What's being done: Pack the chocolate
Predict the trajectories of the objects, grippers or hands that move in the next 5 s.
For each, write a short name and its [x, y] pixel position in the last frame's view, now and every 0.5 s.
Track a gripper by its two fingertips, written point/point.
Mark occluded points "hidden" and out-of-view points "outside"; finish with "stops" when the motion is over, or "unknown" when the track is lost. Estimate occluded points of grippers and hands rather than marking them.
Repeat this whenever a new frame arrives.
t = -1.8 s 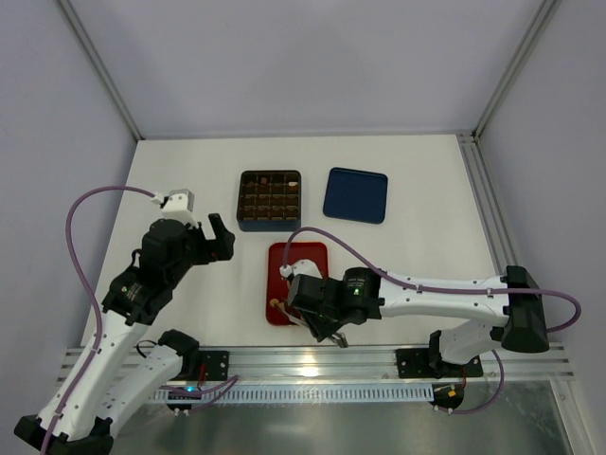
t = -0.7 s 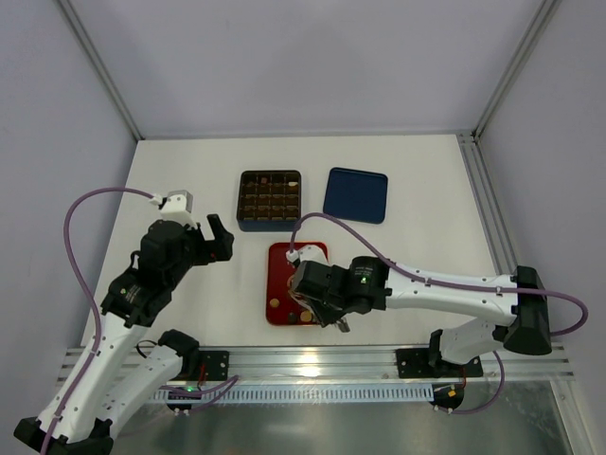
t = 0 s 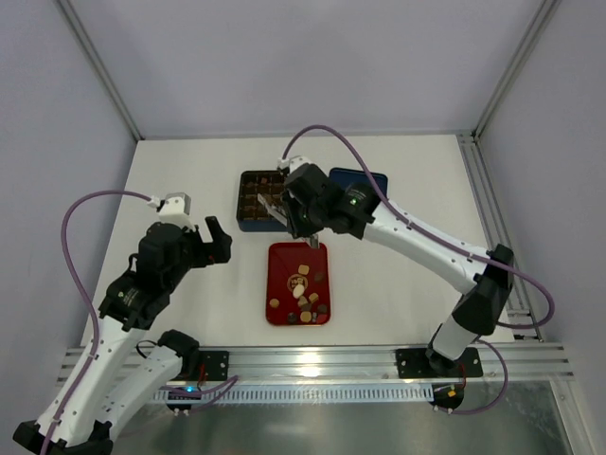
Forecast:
metal tongs: [287, 218] [274, 205] [264, 196] [265, 199] [270, 206] [296, 236] [321, 266] [330, 279] stops
brown chocolate piece: [264, 197] [254, 186] [248, 179] [249, 183] stops
robot's right gripper: [290, 228]/[298, 225] [263, 201]/[270, 199] [264, 205]/[271, 203] [265, 209]/[272, 206] [264, 208]/[274, 205] [302, 223]/[312, 219] [330, 284]/[341, 278] [330, 288]/[341, 281] stops

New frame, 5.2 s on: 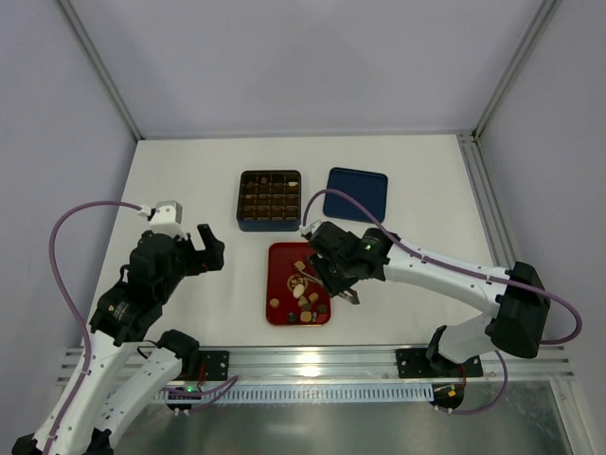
metal tongs: [327, 281] [326, 280] [325, 274] [314, 255] [300, 229] [284, 201] [280, 198] [285, 199] [313, 236] [337, 283] [342, 296]
tan square chocolate: [299, 265] [301, 265] [303, 263] [290, 240] [278, 213] [267, 188] [264, 194] stops
robot's right gripper: [327, 291]/[338, 283] [326, 288]/[335, 282] [326, 282]/[333, 278] [324, 275]/[332, 270] [299, 233]/[307, 230] [283, 206]/[290, 203] [278, 208]/[289, 204] [278, 205]/[290, 200] [315, 245]/[327, 240] [337, 293]/[349, 289] [339, 304]/[351, 302]

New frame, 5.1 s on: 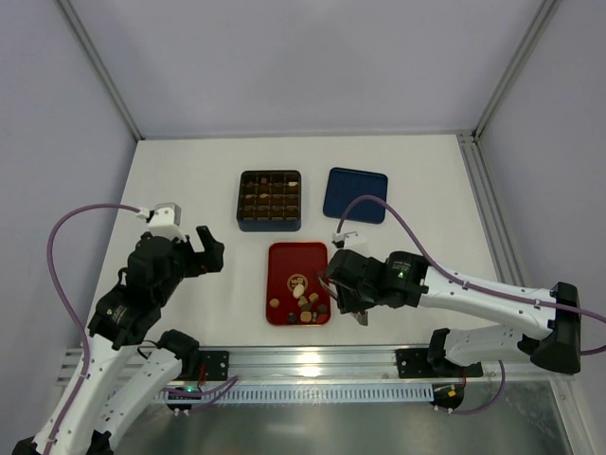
metal tongs: [342, 297] [338, 299] [334, 300] [334, 297] [333, 291] [331, 284] [322, 256] [303, 218] [292, 200] stops
dark brown chocolate piece: [319, 277] [319, 277] [317, 277] [317, 276] [315, 271] [313, 264] [302, 234] [286, 199] [280, 185] [279, 183] [278, 192]
robot's right gripper: [339, 305]/[350, 302] [336, 307]/[347, 304] [331, 305]/[343, 302] [331, 303]/[342, 299] [332, 302]/[341, 299] [330, 293]/[339, 291] [323, 265]/[332, 262] [304, 213]/[313, 211] [290, 207]/[298, 206] stops

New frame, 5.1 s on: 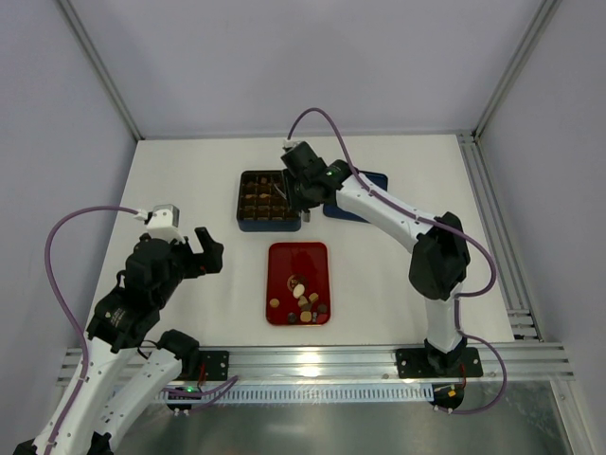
metal tongs: [293, 199] [294, 197] [383, 201] [416, 228] [422, 242] stops
robot's left gripper: [187, 248]/[222, 245] [187, 248]/[222, 245] [187, 248]/[222, 245] [189, 248]/[223, 246] [190, 249]/[224, 247] [190, 249]/[224, 247] [206, 239]/[239, 237] [243, 209]/[273, 205] [283, 181]/[310, 177] [310, 179]/[333, 174] [321, 181]/[343, 175]
robot's right gripper: [289, 206]/[299, 204] [293, 204]/[302, 202] [379, 210]/[390, 212] [419, 242]/[431, 250] [408, 250]/[427, 262] [404, 251]/[427, 267] [406, 204]/[429, 216] [385, 193]/[395, 196] [381, 190]/[388, 192] [384, 199]/[389, 200] [385, 198]/[385, 198]

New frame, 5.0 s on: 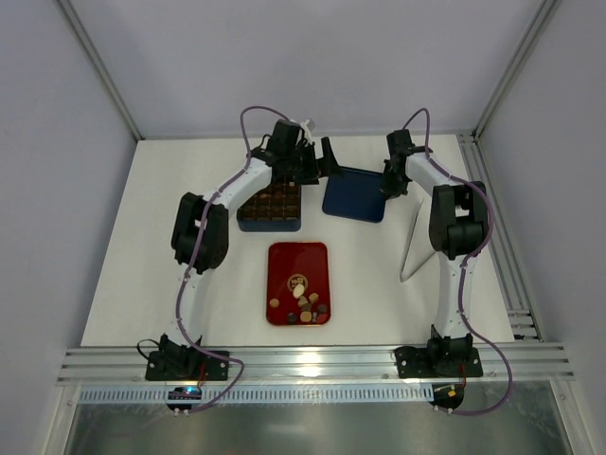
blue tin lid: [355, 194] [359, 189] [363, 185] [355, 188] [353, 183] [348, 182] [340, 187] [334, 188] [333, 190] [330, 190] [324, 179]
robot's left gripper: [321, 181]/[343, 175] [318, 184]/[341, 177] [322, 188]/[343, 180] [331, 189]/[348, 178] [335, 190]/[346, 183] [339, 181]/[339, 181] [329, 186]/[329, 185] [320, 189]/[320, 189] [318, 191]/[319, 190] [313, 192]/[321, 184] [283, 171]/[298, 153]
robot's right gripper: [385, 198]/[385, 198] [390, 193]/[390, 193] [395, 187]/[395, 187] [387, 191]/[387, 191] [386, 189]/[386, 189] [378, 191]/[380, 192] [346, 189]/[370, 184] [323, 220]/[341, 204] [325, 213]/[336, 200] [325, 203]/[326, 201] [325, 195]/[326, 194]

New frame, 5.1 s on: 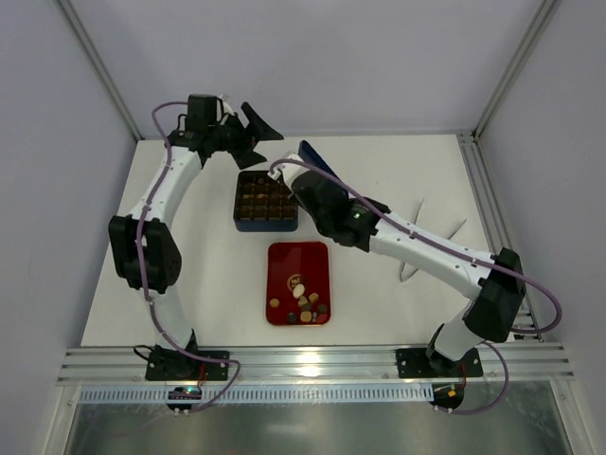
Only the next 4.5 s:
blue tin lid: [322, 175] [291, 153] [255, 175] [258, 177] [262, 187] [265, 188] [270, 191] [271, 192] [273, 193] [276, 194]
robot's left gripper: [267, 158]/[281, 138] [215, 146]/[234, 128] [213, 178]/[235, 163] [217, 191]/[239, 176] [224, 196]/[244, 182] [228, 198]/[248, 184] [236, 203]/[256, 190] [239, 203]/[259, 190] [243, 200]/[263, 188] [246, 200]/[267, 188]
robot's right gripper: [320, 190]/[322, 188] [288, 145]/[289, 145] [262, 170]/[262, 171] [269, 171]/[269, 172] [270, 180]/[271, 181] [275, 183]/[275, 184] [280, 184]/[281, 187] [292, 191]/[293, 194] [299, 188]/[300, 191] [305, 190]/[308, 195]

